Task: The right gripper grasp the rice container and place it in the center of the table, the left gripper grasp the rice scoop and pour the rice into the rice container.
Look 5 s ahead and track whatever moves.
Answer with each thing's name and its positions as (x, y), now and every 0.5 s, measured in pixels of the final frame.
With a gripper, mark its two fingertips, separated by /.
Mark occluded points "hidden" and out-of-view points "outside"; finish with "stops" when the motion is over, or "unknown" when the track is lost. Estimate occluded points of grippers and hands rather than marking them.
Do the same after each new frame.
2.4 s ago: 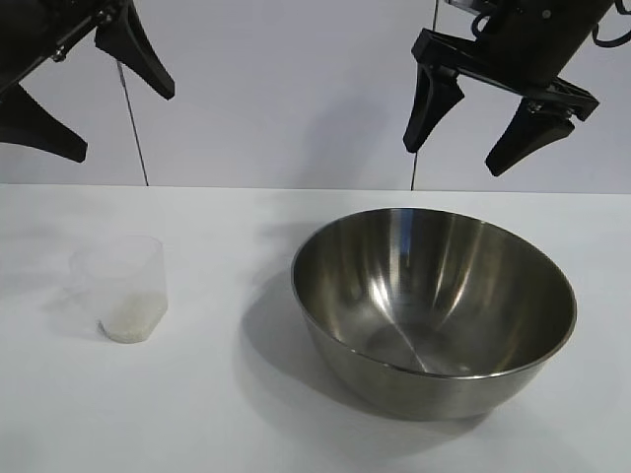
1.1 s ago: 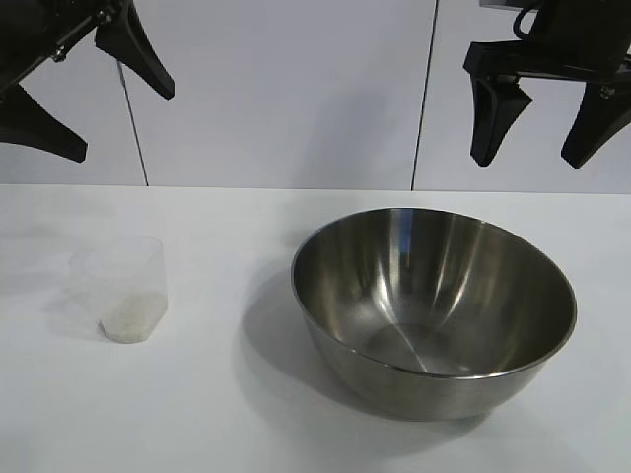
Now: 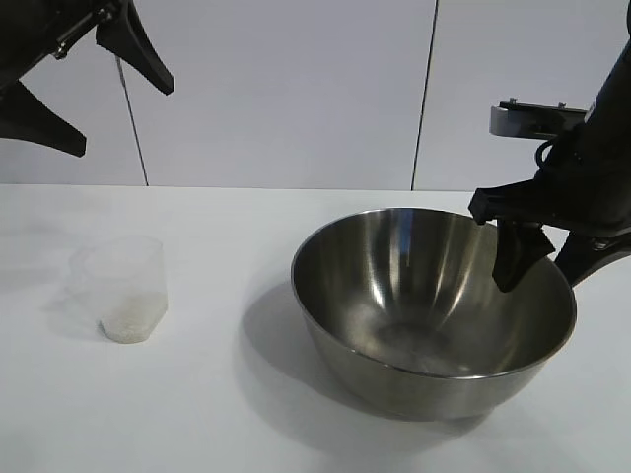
stainless steel bowl: (433, 311) (428, 310) (419, 308) (416, 306) (421, 299) (417, 296) (399, 284) (375, 265) (343, 273) (312, 283) (293, 296)
robot's right gripper: (522, 293)/(558, 293) (534, 310)/(546, 310) (533, 291)/(534, 291) (528, 280)/(529, 280) (527, 270)/(528, 270) (537, 281)/(538, 281) (517, 266)/(518, 267) (494, 251)/(496, 252) (445, 252)/(446, 253) (427, 272)/(429, 273) (409, 280)/(411, 281)

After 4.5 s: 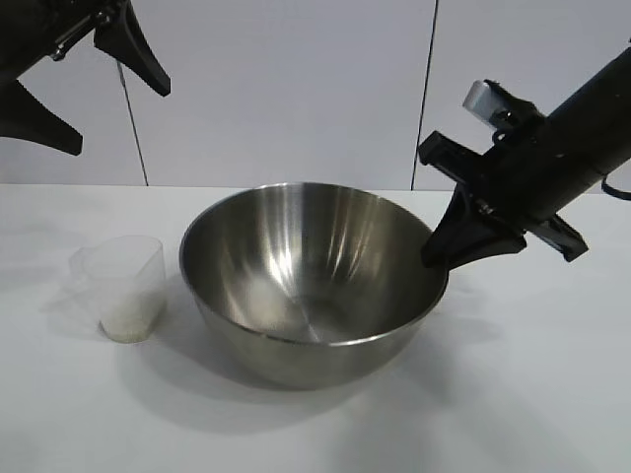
stainless steel bowl: (313, 283) (294, 295) (288, 301) stops
robot's left gripper: (93, 142)/(148, 106) (93, 142)/(148, 106) (93, 142)/(148, 106) (93, 142)/(148, 106) (93, 142)/(148, 106) (93, 142)/(148, 106) (93, 149)/(149, 114) (72, 158)/(119, 146) outside/(49, 92) outside outside
robot's right gripper: (430, 270)/(431, 271) (409, 280)/(411, 281) (404, 280)/(422, 288) (384, 224)/(430, 249) (454, 173)/(506, 181) (465, 172)/(518, 179) (452, 164)/(505, 175) (451, 162)/(503, 173) stops

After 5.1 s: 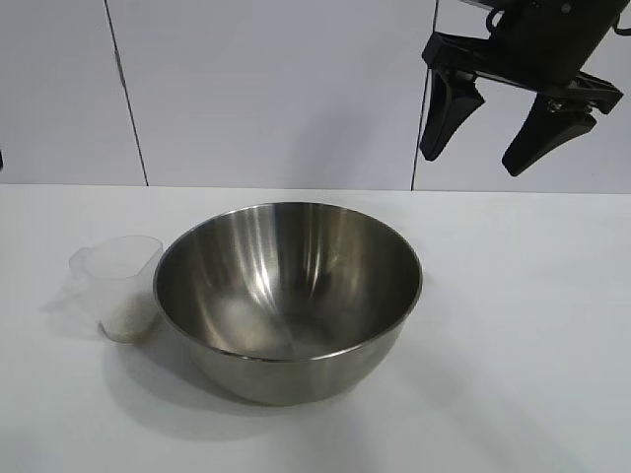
clear plastic rice scoop: (123, 286) (123, 286) (123, 286) (123, 286) (124, 286) (126, 286) (129, 286) (134, 285) stops
white rice: (133, 318) (133, 318) (133, 318) (133, 318) (134, 318) (135, 318) (138, 318) (143, 317) stops
robot's left gripper: outside outside/(21, 285) outside/(45, 309) outside/(51, 295) (11, 297)/(64, 315) (30, 271)/(82, 289) (42, 303)/(93, 317) (50, 297)/(100, 312) (57, 283)/(106, 296) (61, 283)/(104, 292) (65, 284)/(100, 291)

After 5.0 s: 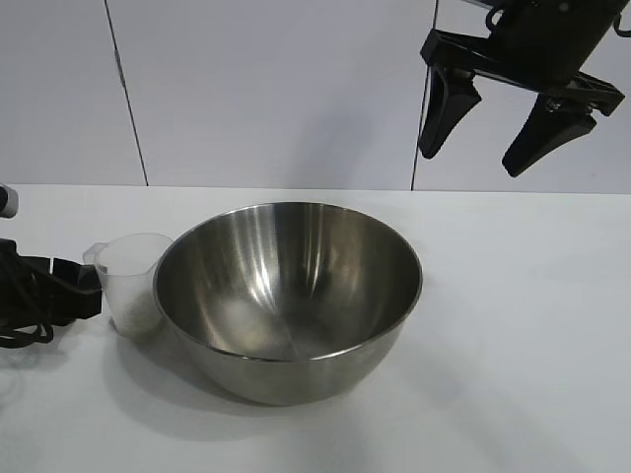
clear plastic rice scoop: (134, 283) (128, 281) (128, 272) (131, 240) (142, 194) (176, 185) (194, 175) (226, 168) (247, 185) (251, 155) (260, 153)
white rice: (142, 315) (134, 312) (133, 303) (135, 270) (142, 225) (171, 212) (186, 197) (218, 189) (244, 201) (249, 172) (266, 202)
robot's left gripper: (65, 284)/(100, 291) (88, 278)/(107, 283) (101, 275)/(102, 275) (105, 219)/(105, 219) (116, 167)/(116, 168) (166, 152)/(167, 153) (190, 140)/(191, 141) (228, 125)/(228, 126) (268, 140)/(267, 141) (273, 105)/(273, 106) (290, 113)/(289, 114)

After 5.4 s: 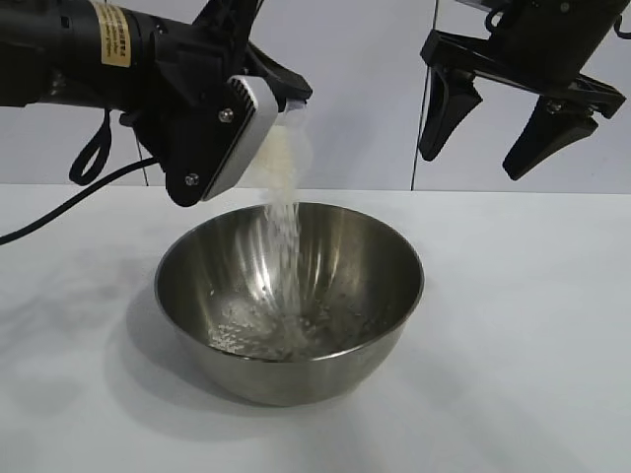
clear plastic rice scoop: (266, 151) (266, 152) (266, 153) (266, 154) (294, 111) (242, 67) (161, 28) (84, 139) (87, 236) (92, 279) (96, 289)
white rice: (280, 227) (287, 304) (290, 328) stops
robot's left gripper: (308, 95)/(307, 96) (314, 105)/(313, 106) (315, 114)/(314, 114) (316, 120)/(316, 121) (334, 50)/(334, 51) outside outside (39, 126)/(40, 126) (47, 217)/(48, 217) (57, 278)/(58, 278) (59, 277)/(60, 277)

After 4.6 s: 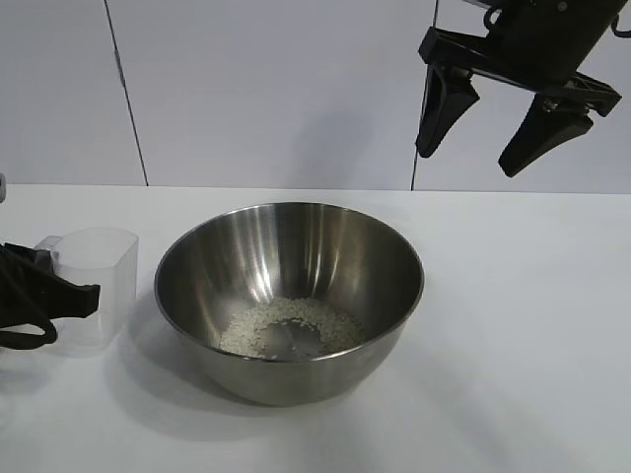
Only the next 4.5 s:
clear plastic rice scoop: (93, 288) (97, 290) (107, 299) (102, 301) stops
robot's left gripper: (58, 277)/(58, 277) (62, 277)/(64, 277) (46, 272)/(83, 280) outside/(49, 313) outside/(15, 354) outside outside/(20, 147) (39, 45)/(91, 11) (71, 139)/(126, 102) (96, 151)/(148, 111)
robot's right gripper: (445, 158)/(497, 170) (444, 158)/(497, 170) (444, 158)/(497, 170) (444, 157)/(496, 170) (444, 158)/(496, 171) (444, 157)/(496, 171) (444, 157)/(496, 170) (444, 158)/(496, 171) (434, 154)/(489, 171) (430, 152)/(485, 171)

